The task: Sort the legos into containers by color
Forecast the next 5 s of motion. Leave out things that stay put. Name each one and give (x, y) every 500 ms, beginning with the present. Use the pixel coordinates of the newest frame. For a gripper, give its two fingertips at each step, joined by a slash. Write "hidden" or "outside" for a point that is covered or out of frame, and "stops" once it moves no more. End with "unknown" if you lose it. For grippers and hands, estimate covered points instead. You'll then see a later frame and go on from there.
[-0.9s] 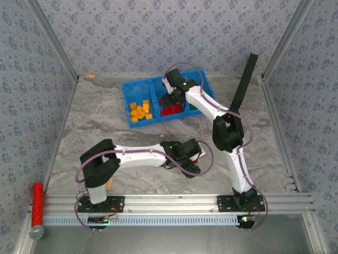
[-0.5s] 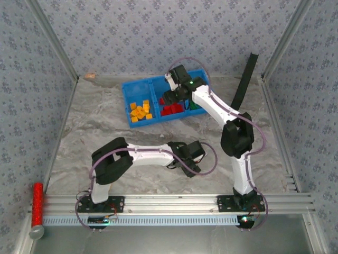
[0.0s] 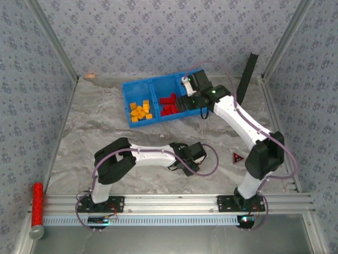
red lego brick: hidden (191, 164) (176, 117) (174, 106) stops
green lego brick: hidden hidden (175, 146) (175, 146) hidden hidden hidden hidden hidden (193, 105) (193, 105)
robot's left gripper: (189, 163)/(193, 169) (184, 164)/(188, 168) (172, 122)/(177, 125) (173, 99)/(178, 101) (170, 101)/(175, 103) (168, 104)/(176, 107) (164, 94)/(174, 97) (135, 104)/(148, 108) (118, 127)/(133, 131) (114, 138)/(129, 141) (110, 138)/(126, 142)
robot's right gripper: (180, 104)/(195, 98) (192, 117)/(207, 113) (186, 132)/(201, 130) (173, 140)/(190, 140) (170, 147)/(186, 147) (169, 147)/(183, 145) (176, 147)/(183, 146) (186, 140)/(192, 139) (197, 107)/(202, 106) (193, 98)/(198, 97) (194, 98)/(202, 97)

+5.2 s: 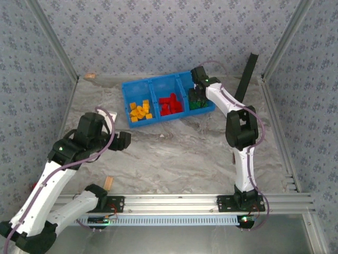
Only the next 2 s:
robot's left gripper: (111, 132)/(128, 135) (85, 113)/(107, 109) (87, 131)/(106, 127) (94, 125)/(112, 123) (94, 123)/(112, 121)
robot's right gripper: (193, 98)/(203, 97) (194, 93)/(213, 90) (210, 122)/(230, 117) (219, 133)/(239, 132) (228, 130)/(247, 131)

